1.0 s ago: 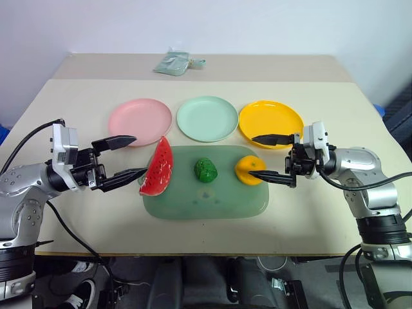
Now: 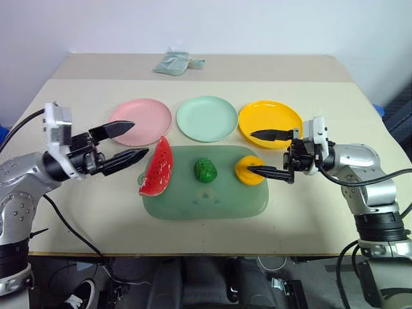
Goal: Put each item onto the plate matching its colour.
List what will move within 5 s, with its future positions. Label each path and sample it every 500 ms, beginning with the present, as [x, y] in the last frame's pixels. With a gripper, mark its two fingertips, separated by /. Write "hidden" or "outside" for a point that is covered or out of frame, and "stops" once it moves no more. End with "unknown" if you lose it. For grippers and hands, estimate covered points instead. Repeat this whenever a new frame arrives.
red watermelon slice: [158, 169] [158, 169] [157, 171] [161, 166] [157, 136] [153, 104] [146, 109] stops
small green vegetable: [206, 170] [206, 170] [206, 170] [206, 170] [206, 170] [208, 170] [206, 170] [206, 170] [206, 170] [206, 170] [202, 135]
left gripper: [135, 124]/[149, 149] [145, 131]/[173, 140] [150, 149]/[177, 156] [154, 154]/[170, 159] [149, 129]/[163, 132] [143, 97]/[157, 99] [139, 94]/[163, 95] [183, 115]/[195, 140] [205, 151]/[210, 178] [212, 158]/[217, 178] [200, 126]/[215, 137]
right gripper: [250, 134]/[247, 167] [243, 134]/[239, 167] [245, 135]/[241, 167] [247, 135]/[243, 167] [247, 131]/[241, 163] [239, 108]/[227, 141] [243, 114]/[230, 144] [250, 120]/[239, 151] [256, 130]/[247, 161] [256, 128]/[247, 159] [252, 118]/[239, 147]

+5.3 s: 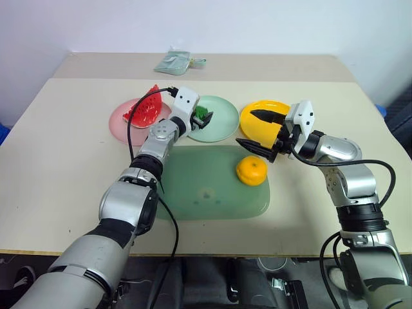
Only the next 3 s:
small green vegetable: [199, 114] [191, 125] [192, 127] [194, 127] [192, 127] stops
yellow-orange citrus fruit: [251, 171] [249, 170] [249, 168] [261, 126] [265, 105] [260, 122] [259, 122]
left gripper: [193, 107]/[213, 112] [189, 102]/[203, 126] [182, 140]/[187, 171] [178, 136]/[186, 166] [175, 126]/[188, 152] [168, 122]/[182, 148] [155, 128]/[165, 156]
right gripper: [249, 112]/[235, 139] [249, 134]/[240, 162] [247, 150]/[242, 177] [262, 113]/[250, 134] [270, 94]/[253, 110] [258, 117]/[245, 137] [248, 142]/[245, 176]

